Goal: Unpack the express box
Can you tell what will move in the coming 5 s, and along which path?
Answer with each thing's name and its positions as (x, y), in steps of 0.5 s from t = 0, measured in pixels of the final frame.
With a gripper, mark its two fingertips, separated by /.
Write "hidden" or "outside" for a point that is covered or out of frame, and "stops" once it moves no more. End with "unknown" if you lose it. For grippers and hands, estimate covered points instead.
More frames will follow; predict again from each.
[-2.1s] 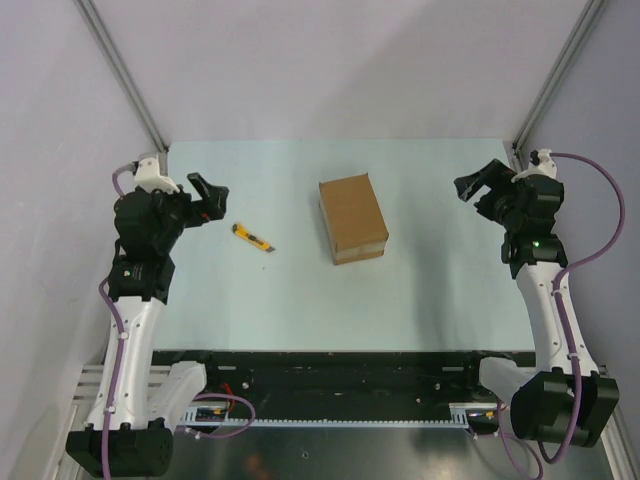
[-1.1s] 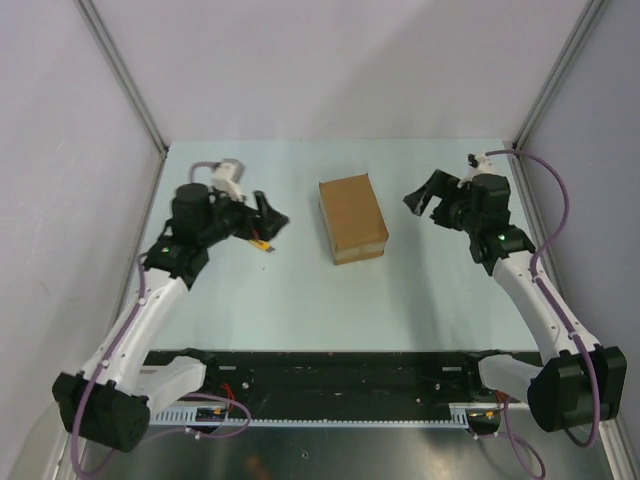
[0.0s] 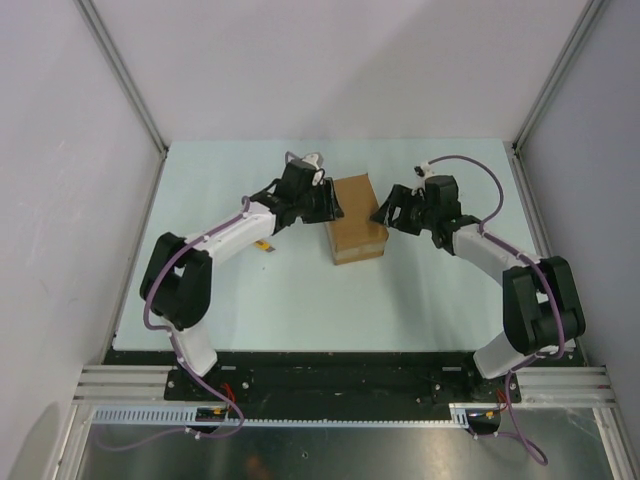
brown cardboard box: (353, 219) (351, 218) (344, 216) (335, 217) (326, 221) (318, 225) stops
robot's left gripper: (327, 216)/(342, 213) (328, 221)/(332, 220) (320, 225)/(324, 224) (295, 237)/(304, 233) (280, 268)/(293, 263) (238, 257)/(259, 243) (235, 247)/(251, 230) (232, 244)/(246, 231) (232, 243)/(244, 234) (235, 242)/(240, 238) (245, 228)/(251, 225)
robot's right gripper: (372, 218)/(391, 223) (372, 222)/(379, 224) (365, 219)/(370, 220) (335, 226)/(348, 225) (338, 219)/(356, 218) (342, 228)/(362, 225) (351, 231)/(372, 228) (360, 229)/(382, 227) (381, 223)/(403, 224) (383, 223)/(405, 224) (375, 222)/(397, 221)

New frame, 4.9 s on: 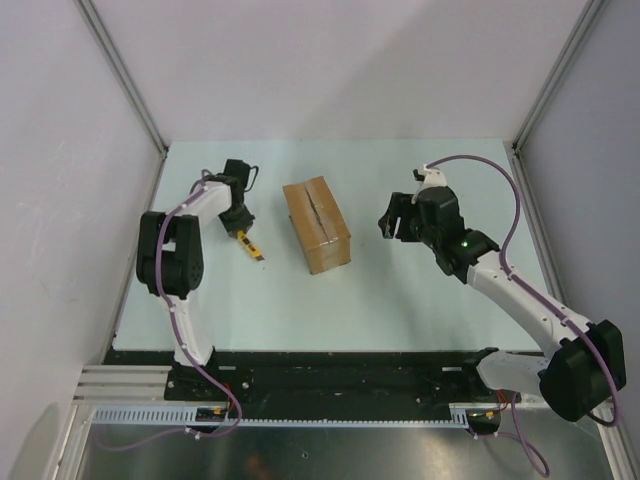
yellow utility knife: (249, 244) (277, 216) (320, 214) (329, 218) (331, 221) (348, 199) (371, 179) (379, 173) (381, 169) (368, 173) (367, 209)
robot's left gripper: (237, 235)/(243, 232) (270, 204)/(276, 203) (319, 199)/(326, 201) (332, 199)/(338, 203) (334, 202)/(340, 206) (322, 190)/(350, 209) (335, 174)/(352, 190) (370, 188)/(374, 197) (375, 192)/(375, 192) (357, 194)/(357, 194) (352, 228)/(352, 228)
robot's right gripper: (381, 221)/(403, 222) (369, 216)/(388, 216) (352, 191)/(370, 189) (340, 188)/(354, 184) (331, 194)/(337, 192) (346, 178)/(347, 178) (389, 145)/(389, 145) (394, 139)/(395, 139) (396, 141)/(397, 140) (389, 180)/(399, 157) (374, 212)/(379, 197)

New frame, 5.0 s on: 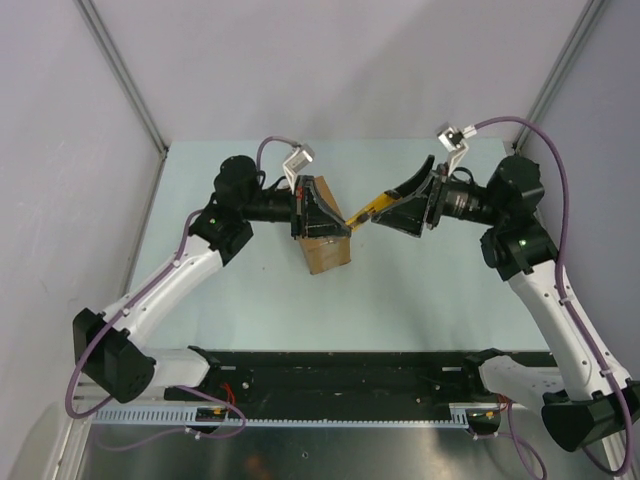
yellow utility knife: (367, 212) (364, 221) (364, 221) (363, 221) (365, 217) (367, 202) (356, 188) (336, 183) (324, 185) (316, 185) (314, 185)
robot's left gripper: (352, 230)/(352, 230) (349, 238)/(349, 238) (348, 239)/(348, 239) (348, 239)/(348, 239) (336, 217)/(343, 235) (271, 208)/(292, 196) (276, 201)/(297, 188) (288, 202)/(301, 195) stops
robot's right gripper: (373, 215)/(377, 200) (360, 229)/(365, 219) (353, 229)/(356, 224) (352, 226)/(354, 224) (356, 218)/(356, 218) (362, 201)/(364, 200) (353, 180)/(356, 179) (334, 176)/(336, 176) (322, 180)/(324, 179) (313, 178)/(316, 177) (312, 179)/(314, 178)

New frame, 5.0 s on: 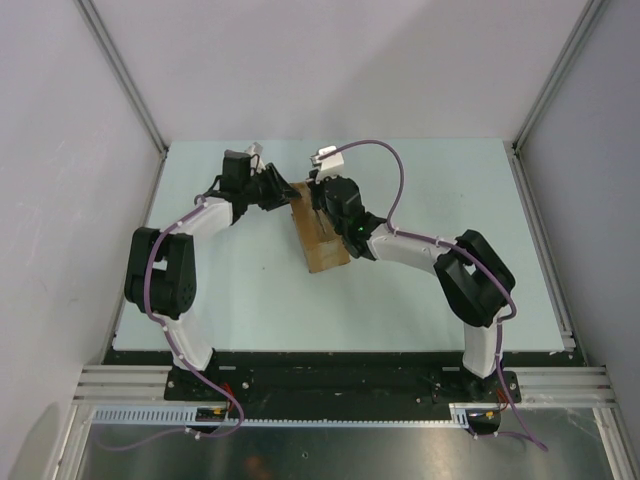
robot's right gripper: (312, 179)/(314, 178) (310, 178)/(313, 177) (311, 178)/(313, 177) (312, 179)/(314, 178) (313, 181)/(315, 180) (316, 188)/(318, 187) (319, 194)/(321, 193) (323, 203)/(325, 203) (328, 213)/(330, 213) (331, 219)/(333, 219) (333, 225)/(336, 224)

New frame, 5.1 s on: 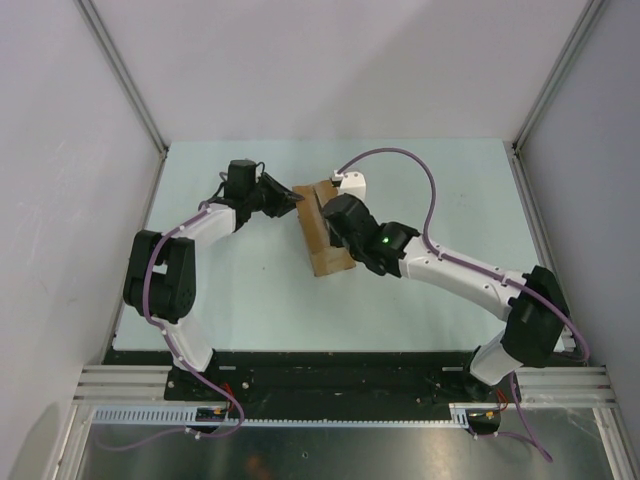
yellow utility knife: hidden hidden (356, 256) (356, 261) (360, 258) (367, 246) (371, 225) (389, 209) (404, 204) (403, 216) (398, 217)
robot's left gripper: (299, 203)/(302, 199) (299, 204)/(302, 199) (297, 209)/(304, 197) (291, 190)/(308, 178) (299, 183)/(317, 179) (297, 199)/(310, 196) (283, 230)/(296, 227) (274, 209)/(294, 207) (335, 194)/(355, 198) (346, 195)/(363, 200) (341, 204)/(358, 210)
robot's right gripper: (334, 226)/(337, 225) (336, 235)/(339, 234) (350, 242)/(353, 241) (357, 263)/(359, 262) (356, 255)/(358, 254) (366, 243)/(368, 242) (370, 221)/(372, 221) (390, 202)/(392, 203) (404, 204)/(406, 204) (404, 215)/(406, 216) (394, 216)/(396, 217)

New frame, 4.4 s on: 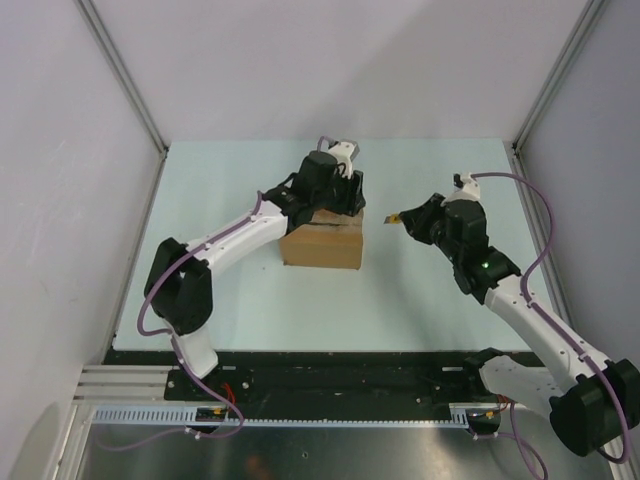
yellow utility knife: (404, 216) (399, 217) (393, 217) (388, 218) (388, 218) (386, 218) (385, 218) (384, 219) (383, 221) stops
robot's right gripper: (404, 214)/(406, 215) (394, 215)/(396, 216) (391, 222)/(393, 224) (391, 215)/(392, 217) (391, 215)/(392, 216) (389, 215)/(390, 217) (388, 215)/(389, 216) (385, 216)/(386, 217) (384, 219)/(385, 221) stops

